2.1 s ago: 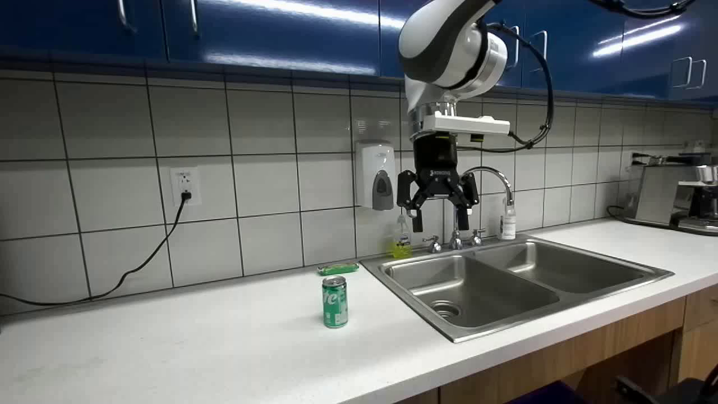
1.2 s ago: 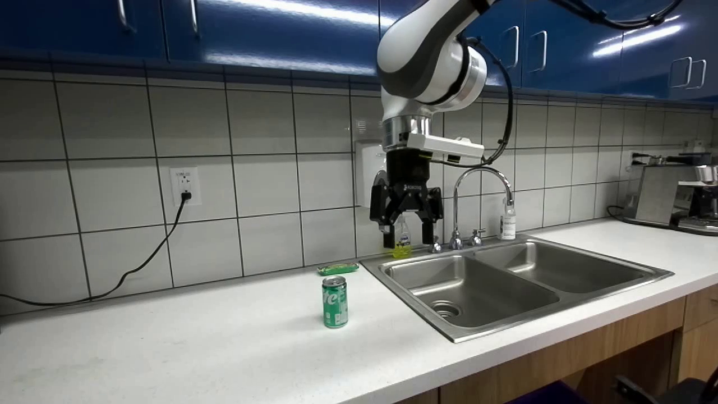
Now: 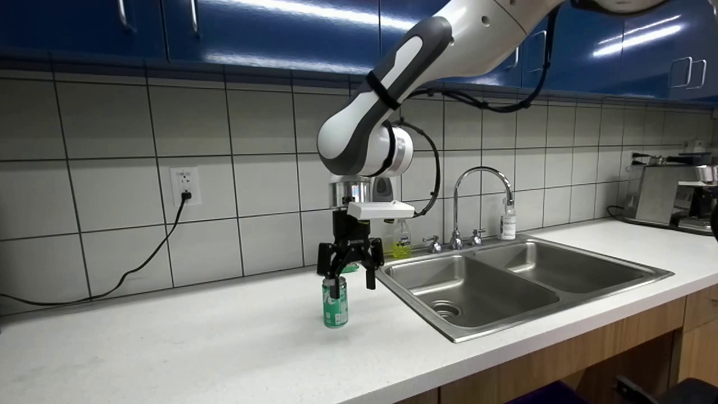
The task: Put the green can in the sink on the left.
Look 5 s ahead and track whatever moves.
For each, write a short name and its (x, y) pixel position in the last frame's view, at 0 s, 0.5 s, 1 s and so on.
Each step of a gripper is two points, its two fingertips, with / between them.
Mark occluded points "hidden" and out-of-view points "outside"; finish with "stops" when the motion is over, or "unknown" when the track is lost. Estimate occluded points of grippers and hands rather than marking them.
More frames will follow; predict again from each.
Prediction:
green soda can: (334, 302) (334, 302) (334, 302) (334, 302) (334, 302) (334, 302) (334, 297) (333, 290) (340, 280) (359, 269) (393, 263)
gripper: (369, 288)/(338, 297) (352, 289)/(320, 296) (355, 284)/(325, 292) (352, 283)/(322, 291) (350, 286)/(320, 294) (350, 289)/(321, 297) (346, 293)/(326, 299) (347, 291)/(326, 296) (347, 270)/(325, 274) (369, 264)/(347, 268) (403, 257)/(382, 260)

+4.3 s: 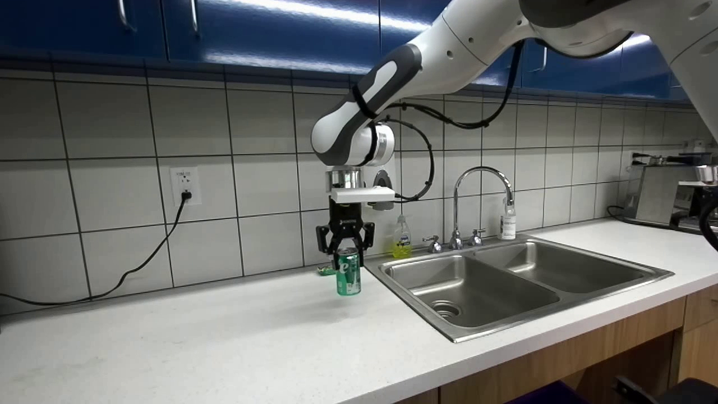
green soda can: (348, 272) (382, 265) (416, 259) (441, 265) (464, 274) (472, 288) (475, 299) (478, 305) stops
gripper: (359, 266)/(338, 270) (391, 260)/(370, 263) (426, 253)/(405, 255) (454, 253)/(432, 253) (477, 270)/(456, 268) (483, 286)/(463, 283) (486, 297)/(466, 294) (488, 304)/(468, 301) (492, 300)/(464, 296) (488, 272)/(459, 268) (495, 260)/(464, 260)

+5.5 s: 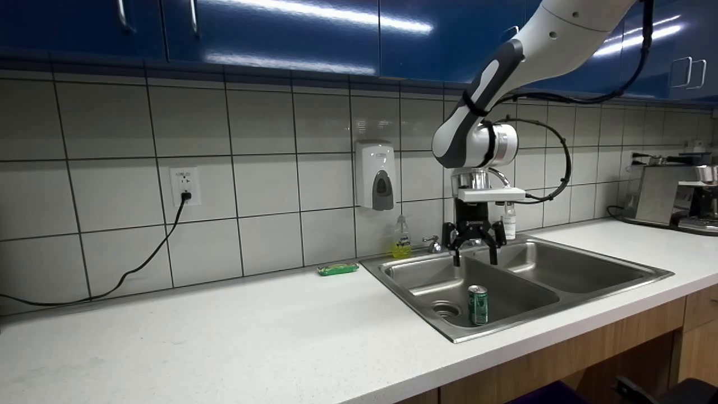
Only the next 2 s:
gripper: (492, 264)/(459, 266) (505, 267)/(469, 269) stops

